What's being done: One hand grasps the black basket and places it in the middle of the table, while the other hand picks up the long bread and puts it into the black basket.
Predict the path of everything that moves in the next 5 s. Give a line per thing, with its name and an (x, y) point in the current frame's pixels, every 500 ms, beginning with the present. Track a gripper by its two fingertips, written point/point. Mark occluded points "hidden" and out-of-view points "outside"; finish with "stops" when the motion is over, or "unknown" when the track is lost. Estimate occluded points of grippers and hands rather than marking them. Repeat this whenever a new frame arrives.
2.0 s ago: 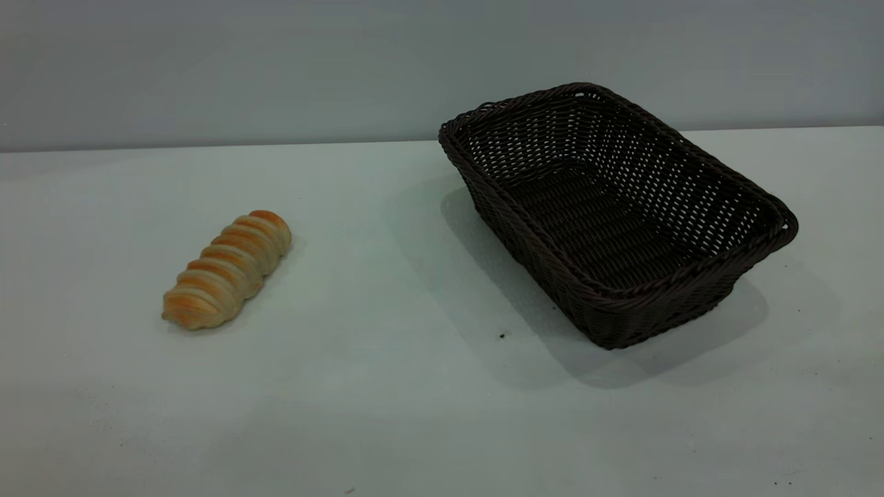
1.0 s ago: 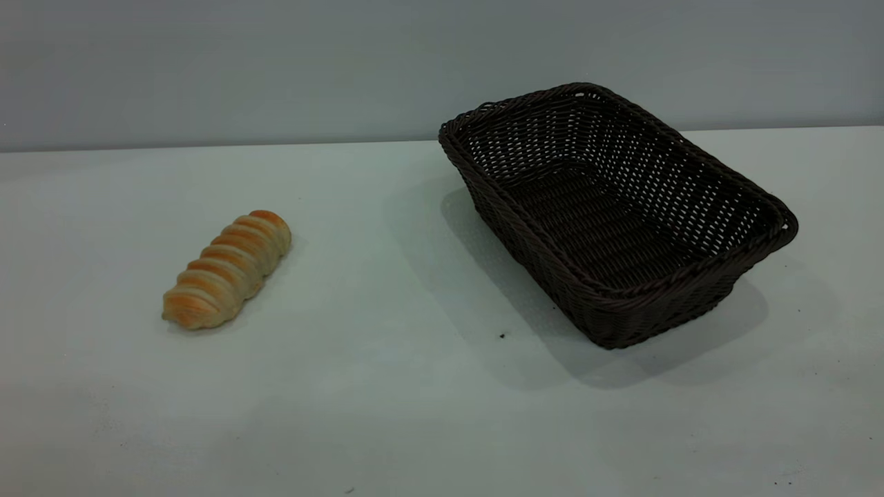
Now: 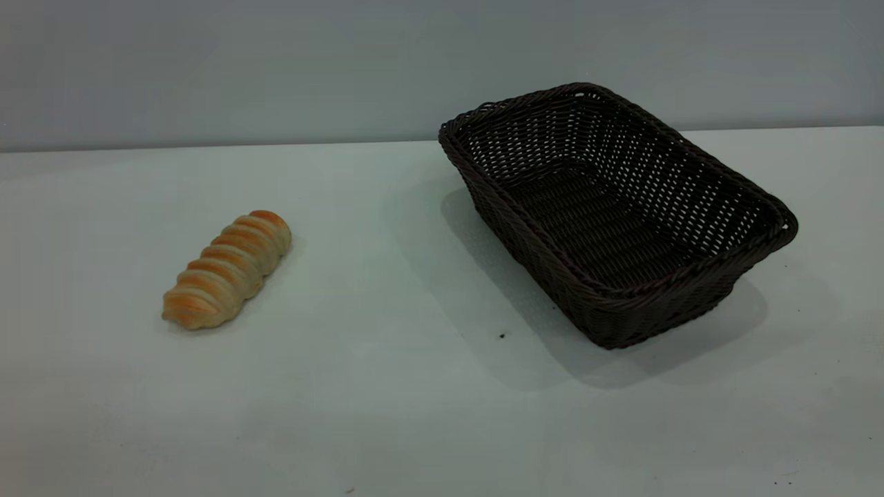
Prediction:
black wicker basket: (616, 215) (616, 215) (616, 215) (616, 215) (616, 215) (616, 215) (593, 205) (513, 219) (466, 251) (456, 271) (457, 273)
robot's right gripper: outside outside (832, 215)/outside (744, 235)/(789, 268) (724, 242)/(765, 276) (713, 250)/(749, 282) (707, 271)/(722, 284) (671, 212)/(687, 219) (595, 236)/(611, 238) (594, 247)/(618, 250) (629, 136)/(682, 139)

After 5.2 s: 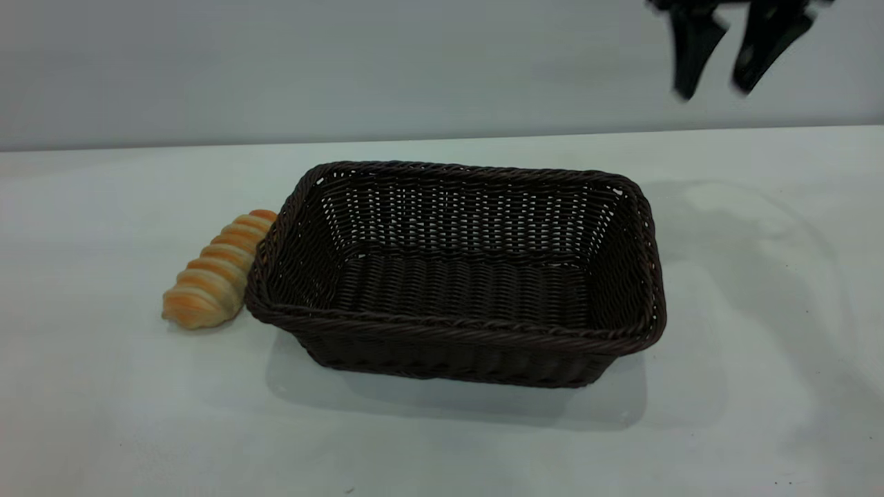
long ridged bread: (228, 269) (228, 269) (228, 269) (228, 269) (270, 226) (314, 180) (359, 182) (381, 283) stops
robot's left gripper: outside outside (56, 186)/(103, 190) (157, 223)/(190, 232) (197, 285)/(220, 289) (196, 94)/(200, 94) (323, 165)/(328, 164) (280, 132)/(321, 120) outside/(15, 7) outside outside
robot's right gripper: (679, 94)/(733, 89) (875, 34)/outside outside outside outside outside outside outside outside outside outside

